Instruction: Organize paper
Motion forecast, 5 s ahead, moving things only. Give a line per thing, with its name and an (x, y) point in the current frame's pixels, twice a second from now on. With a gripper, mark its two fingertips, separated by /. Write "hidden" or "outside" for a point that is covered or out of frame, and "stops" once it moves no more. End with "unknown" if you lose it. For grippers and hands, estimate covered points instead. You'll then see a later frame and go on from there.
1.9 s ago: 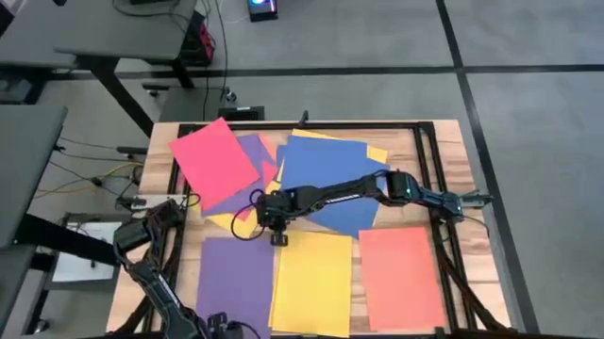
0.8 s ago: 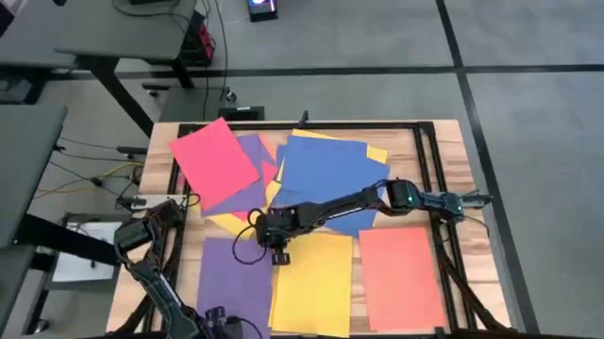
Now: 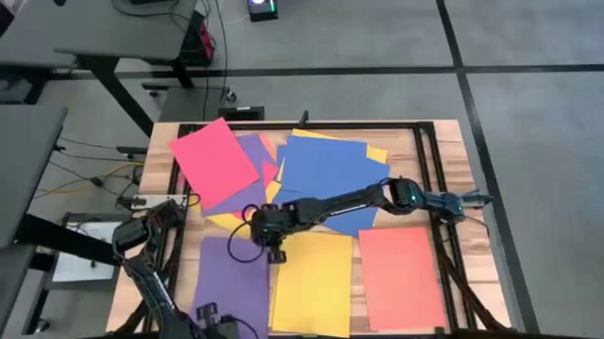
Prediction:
left gripper: (226, 318)/(228, 320) (226, 318)/(229, 320) (228, 279)/(231, 282) (240, 240)/(243, 242) (247, 224)/(250, 226) (244, 233)/(247, 235) (241, 241)/(244, 243) (241, 242)/(243, 244) (241, 242)/(243, 244) (245, 223)/(248, 225) (245, 216)/(248, 218)
right gripper: (277, 240)/(277, 236) (279, 234)/(279, 230) (306, 202)/(306, 199) (339, 199)/(339, 195) (342, 226)/(342, 222) (330, 256)/(330, 252) (330, 264)/(330, 260) (333, 264)/(333, 260) (337, 263)/(337, 259) (344, 244)/(345, 241) (349, 232)/(350, 229)

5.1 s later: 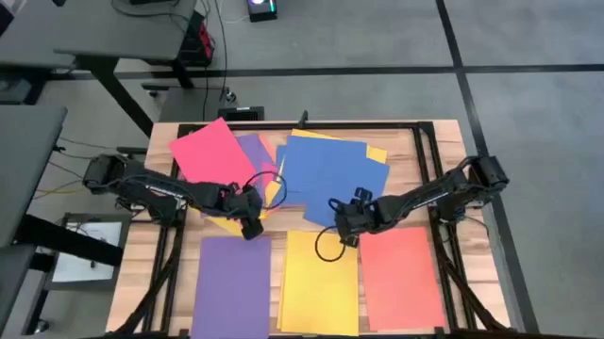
left gripper: (243, 218)/(246, 219) (251, 226)/(254, 228) (252, 230)/(255, 232) (254, 231)/(257, 233) (252, 230)/(255, 232) (253, 232)/(256, 234) (254, 234)/(256, 236) (252, 233)/(255, 235) (256, 208)/(258, 209) (264, 184)/(266, 184) (258, 146)/(262, 145)
right gripper: (349, 232)/(350, 228) (351, 232)/(352, 228) (352, 232)/(353, 228) (352, 232)/(353, 228) (352, 232)/(353, 228) (351, 234)/(352, 230) (350, 236)/(351, 233) (342, 230)/(343, 226) (336, 194)/(337, 190) (357, 149)/(356, 143) (373, 144)/(368, 135)

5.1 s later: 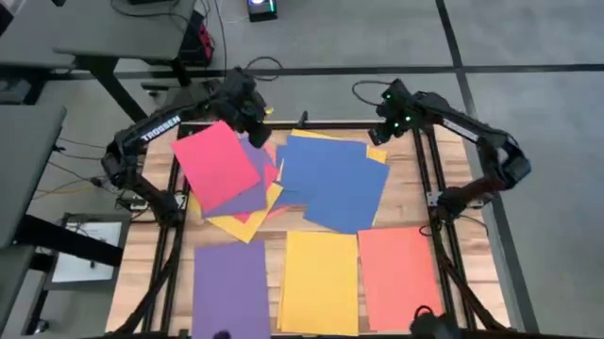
yellow paper sheet: (350, 181) (350, 181) (351, 180) (353, 179) (353, 179) (349, 182) (366, 162) (379, 122) (373, 139) (359, 162) (345, 185)
right gripper: (375, 145)/(370, 135) (370, 155)/(364, 144) (370, 153)/(366, 145) (369, 151)/(367, 147) (369, 151)/(367, 148) (370, 153)/(368, 150) (385, 137)/(384, 135) (394, 118)/(393, 115) (385, 130)/(383, 127) (375, 142)/(374, 139) (366, 153)/(364, 151)

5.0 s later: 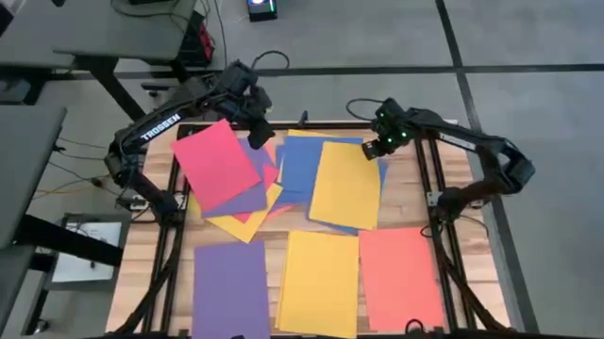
yellow paper sheet: (345, 185) (337, 189) stops
left gripper: (261, 140)/(264, 139) (273, 151)/(277, 150) (295, 170)/(299, 168) (305, 183)/(308, 181) stops
right gripper: (366, 153)/(364, 151) (370, 153)/(369, 140) (369, 165)/(365, 151) (363, 171)/(359, 157) (364, 171)/(360, 158) (364, 171)/(361, 159) (362, 171)/(359, 159) stops

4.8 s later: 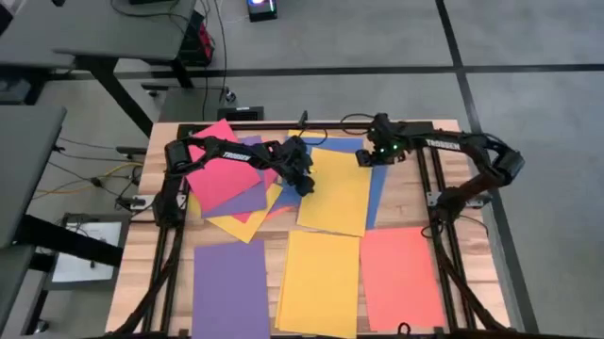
yellow paper sheet: (335, 190) (335, 190) (335, 190) (335, 190) (335, 190) (335, 190) (340, 178) (340, 176) (329, 200) (297, 264) (291, 290)
left gripper: (306, 187)/(310, 186) (306, 187)/(310, 186) (306, 187)/(310, 186) (306, 187)/(310, 186) (306, 187)/(310, 186) (306, 187)/(310, 186) (301, 176)/(306, 173) (270, 164)/(271, 158) (230, 159)/(227, 151) (221, 164)/(219, 155) (221, 167)/(219, 158)
right gripper: (361, 167)/(358, 153) (360, 169)/(356, 157) (359, 169)/(356, 157) (358, 169)/(355, 157) (356, 170)/(352, 159) (355, 171)/(353, 165) (358, 159)/(357, 155) (351, 168)/(351, 165) (332, 202)/(331, 200) (299, 250)/(298, 248) (314, 268)/(313, 266)

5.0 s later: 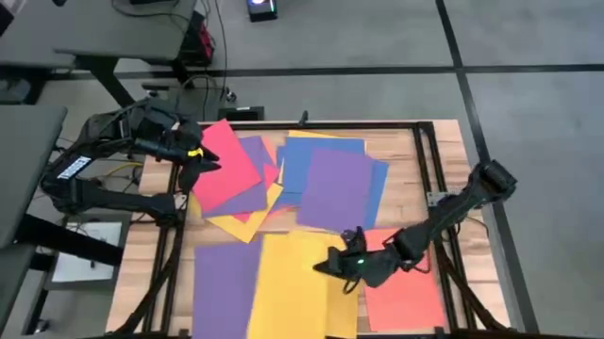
yellow paper sheet: (291, 290) (318, 287) (324, 284) (326, 281) (323, 281) (320, 281) stops
right gripper: (314, 268)/(313, 266) (341, 265)/(341, 262) (334, 265)/(333, 262) (330, 261)/(329, 257) (330, 255)/(329, 250) (328, 256)/(327, 251) (328, 259)/(327, 254) (328, 261)/(327, 256) (328, 262)/(327, 258) (333, 264)/(332, 259) (338, 265)/(337, 260)

